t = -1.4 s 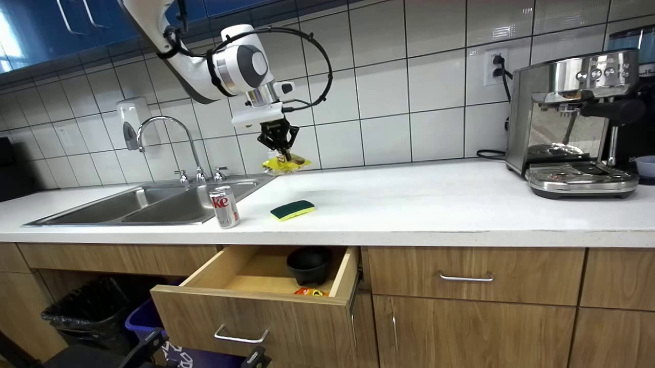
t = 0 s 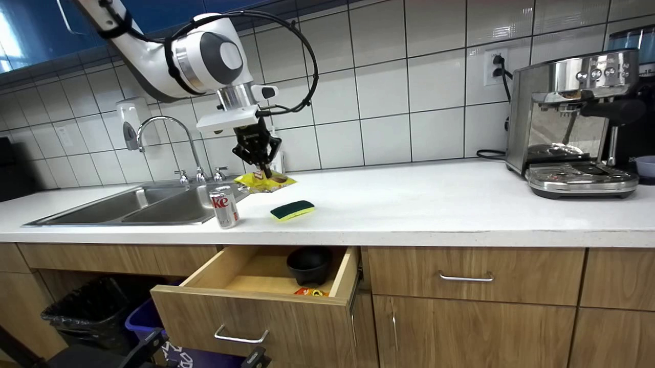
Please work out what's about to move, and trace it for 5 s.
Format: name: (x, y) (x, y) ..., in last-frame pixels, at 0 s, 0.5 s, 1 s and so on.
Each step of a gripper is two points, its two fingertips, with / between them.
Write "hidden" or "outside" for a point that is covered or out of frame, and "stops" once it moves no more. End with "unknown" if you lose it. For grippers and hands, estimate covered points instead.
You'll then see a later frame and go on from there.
yellow chip bag: (264, 181) (258, 190) (252, 199) (246, 210) (243, 228) (243, 245) (244, 259) (248, 265) (257, 265) (265, 274) (267, 281)
gripper: (269, 177)/(269, 177) (260, 183)/(259, 183) (258, 191)/(258, 191) (253, 203)/(252, 203) (248, 220)/(247, 220) (249, 238)/(248, 238) (247, 253)/(247, 253) (250, 257)/(249, 258) (260, 257)/(259, 257) (270, 257)/(258, 261) (277, 250)/(247, 260)

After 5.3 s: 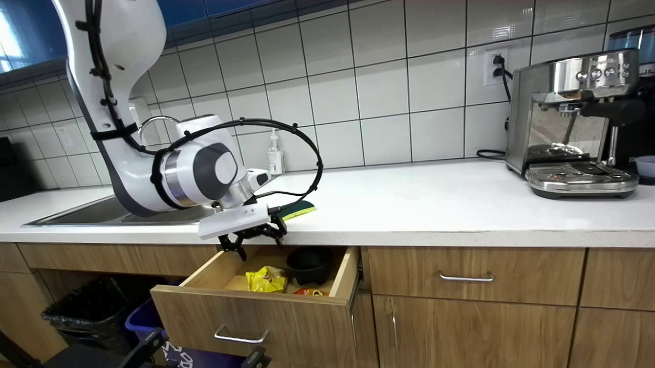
gripper: (279, 248)/(246, 259) (283, 247)/(247, 255) (274, 237)/(237, 240) (270, 235)/(233, 237) (270, 236)/(233, 239) (264, 251)/(225, 253) (256, 261)/(214, 264) (258, 266)/(215, 267) (255, 279)/(212, 278) (250, 301)/(205, 299) (246, 317)/(200, 314)

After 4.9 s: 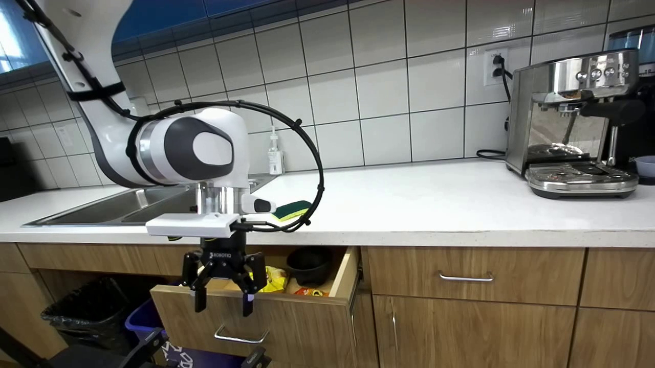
yellow chip bag: (267, 281) (267, 281) (267, 281) (268, 280) (272, 277) (275, 274) (278, 270) (281, 267) hidden hidden hidden
wooden drawer with metal handle: (262, 306) (262, 306) (262, 306) (263, 305) (266, 300) (269, 296) (273, 292) (278, 286) (282, 282) (286, 277) (290, 274)
black bowl: (309, 265) (309, 265) (309, 265) (309, 264) (311, 261) (313, 258) (315, 255) (317, 251) hidden hidden hidden
gripper: (247, 314)/(202, 311) (246, 320)/(201, 317) (251, 318)/(207, 317) (257, 311)/(214, 311) (263, 303)/(221, 303) (267, 294)/(227, 296) (274, 285)/(235, 289) (283, 278)/(245, 282) (289, 271)/(254, 274) (296, 266)/(262, 268) (302, 261)/(270, 262)

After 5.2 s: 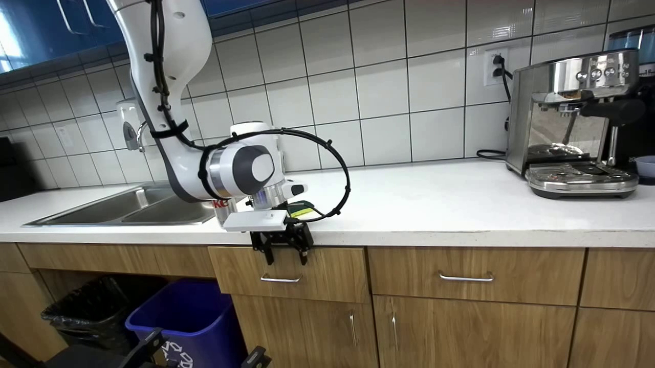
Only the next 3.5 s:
gripper: (303, 263)/(272, 264) (304, 263)/(272, 265) (302, 260)/(271, 261) (300, 265)/(267, 265) (292, 269)/(257, 268) (286, 265)/(249, 265) (285, 240)/(248, 242) (285, 219)/(248, 223)

